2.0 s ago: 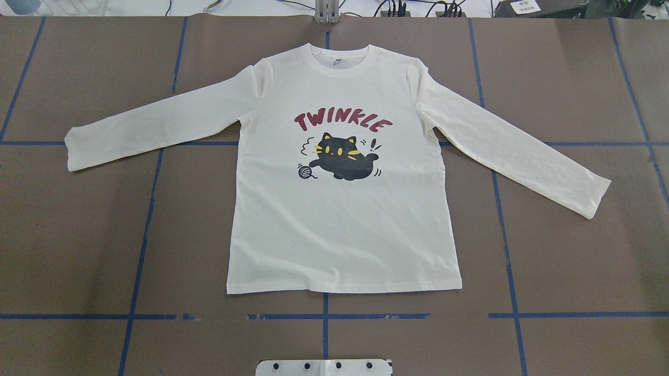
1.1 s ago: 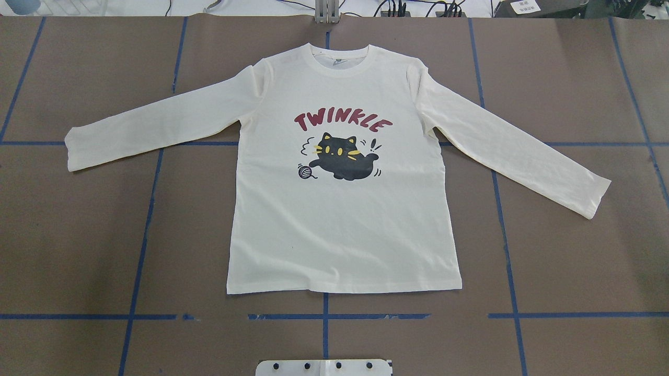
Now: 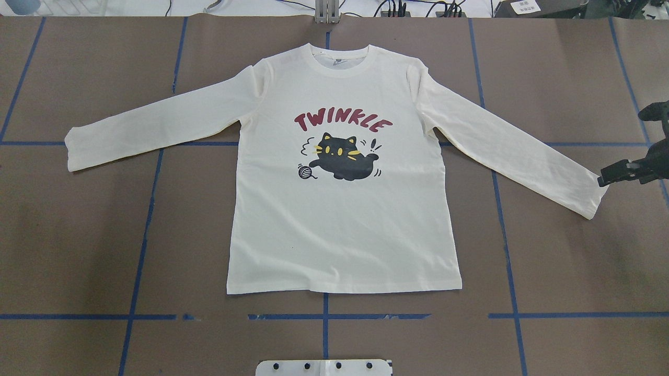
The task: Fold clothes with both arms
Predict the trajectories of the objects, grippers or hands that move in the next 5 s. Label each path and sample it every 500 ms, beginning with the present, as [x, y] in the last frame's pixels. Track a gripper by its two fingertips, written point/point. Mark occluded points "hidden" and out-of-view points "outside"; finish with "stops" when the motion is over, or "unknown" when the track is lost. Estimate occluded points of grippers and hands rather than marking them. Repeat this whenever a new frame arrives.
white long-sleeve cat shirt: [341, 168] [341, 168] [341, 168] [341, 168] [341, 168] [342, 168] [342, 168] [337, 167] [327, 166] [319, 168] [315, 169]
robot's right gripper: [600, 183]/[638, 180] [585, 202]/[622, 199] [579, 201]/[615, 198] [581, 202]/[617, 199] [581, 202]/[615, 200] [587, 203]/[603, 201] [591, 197]/[593, 197] [567, 168]/[568, 168] [499, 118]/[500, 118] [408, 71]/[410, 71] [295, 70]/[296, 70]

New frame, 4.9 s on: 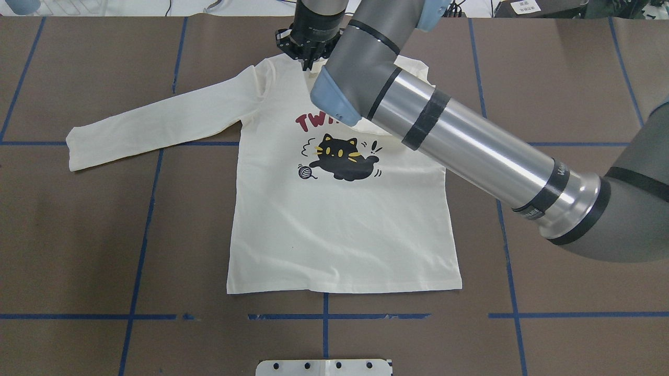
robot's left gripper: outside outside outside outside outside outside [25, 150]/[61, 142] [43, 151]/[79, 143] [51, 151]/[87, 144] [55, 157]/[91, 151] [61, 158]/[91, 153]
robot's right gripper: [306, 67]/[307, 67] [267, 79]/[268, 79] [268, 109]/[270, 109] [245, 130]/[260, 127] [234, 134]/[275, 128] [302, 120]/[341, 117] [420, 104]/[459, 99] [497, 99]/[535, 93] [516, 98]/[554, 93] stops

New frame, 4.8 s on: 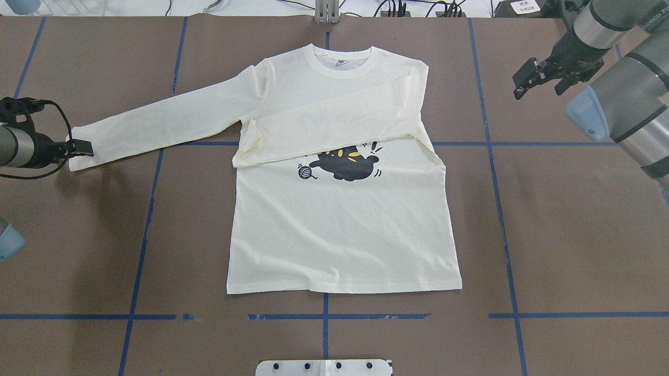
white long-sleeve cat shirt: [315, 169] [315, 169] [316, 169] [319, 169] [328, 170] [333, 172] [338, 174] stops
robot's left gripper: [58, 158]/[91, 152] [66, 157]/[90, 153] [80, 152]/[89, 151] [99, 139]/[99, 139] [167, 88]/[168, 87] [278, 47]/[279, 46] [369, 81]/[370, 81] [434, 113]/[436, 111] [433, 137]/[464, 126] [382, 142]/[422, 134] [300, 139]/[342, 141]
robot's right gripper: [517, 97]/[555, 93] [517, 96]/[555, 92] [517, 97]/[555, 93] [527, 100]/[565, 96] [569, 119]/[608, 114] [593, 137]/[632, 132] [594, 137]/[632, 133] [593, 137]/[631, 133] [588, 139]/[626, 135] [565, 141]/[603, 139] [500, 176]/[540, 179]

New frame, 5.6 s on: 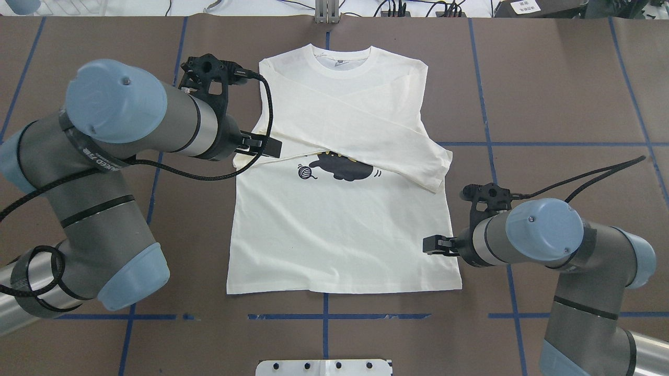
robot's left gripper: [231, 143]/[274, 151] [229, 143]/[273, 151] [230, 143]/[273, 151] [229, 143]/[272, 151] [226, 151]/[269, 156] [213, 214]/[254, 205] [222, 270]/[255, 261] [222, 278]/[253, 270] [222, 284]/[251, 276] [225, 285]/[248, 279] [232, 284]/[242, 281]
robot's right gripper: [431, 247]/[470, 252] [435, 265]/[474, 269] [439, 273]/[471, 276] [447, 277]/[454, 277] [447, 274]/[448, 274] [440, 270]/[441, 270] [438, 264]/[439, 264] [438, 258]/[439, 259] stops

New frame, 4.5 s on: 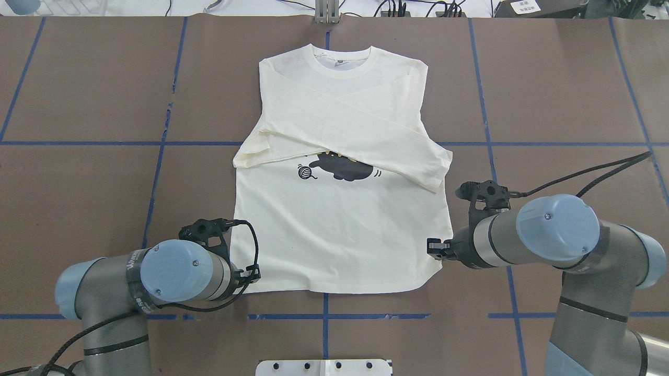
white long-sleeve cat shirt: [342, 175] [342, 175] [342, 175] [340, 191] [339, 239] [336, 230] [334, 206] [333, 188] [332, 177] stops
robot's left gripper: [225, 285]/[247, 280] [232, 284]/[242, 282] [240, 283]/[241, 283] [242, 293]/[243, 293] [230, 350]/[231, 349] [228, 341]/[229, 341] [210, 255]/[211, 255] [215, 192]/[216, 192] [218, 145]/[219, 145] [219, 129]/[220, 129] [225, 124]/[226, 124]
robot's right gripper: [437, 254]/[438, 255] [437, 254]/[438, 254] [437, 256]/[438, 256] [444, 272]/[445, 273] [469, 314]/[470, 314] [461, 299]/[462, 299] [452, 214]/[453, 214] [454, 153]/[455, 153] [443, 124]/[444, 124] [435, 112]/[436, 112] [431, 108]/[432, 108]

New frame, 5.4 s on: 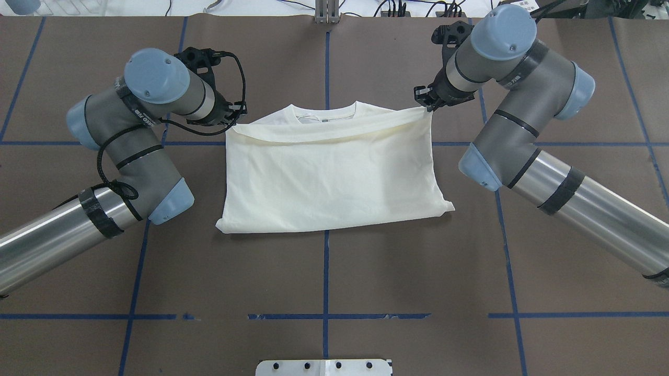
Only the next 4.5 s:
white long-sleeve cat shirt: [331, 170] [331, 170] [331, 170] [331, 170] [331, 170] [344, 183] [359, 199] [375, 215] [395, 254] [395, 259]
robot's left gripper: [230, 122]/[233, 121] [219, 122]/[245, 119] [212, 121]/[249, 116] [207, 122]/[245, 117] [203, 124]/[241, 119] [200, 126]/[238, 120] [200, 126]/[239, 121] [202, 125]/[240, 120] [206, 124]/[245, 119] [218, 141]/[257, 136]
robot's right gripper: [429, 108]/[430, 108] [426, 110]/[437, 109] [435, 138]/[471, 140] [426, 184]/[463, 189] [433, 209]/[469, 213] [438, 216]/[449, 217] [442, 220]/[443, 220] [472, 301]/[473, 301] outside [457, 359]/[461, 359]

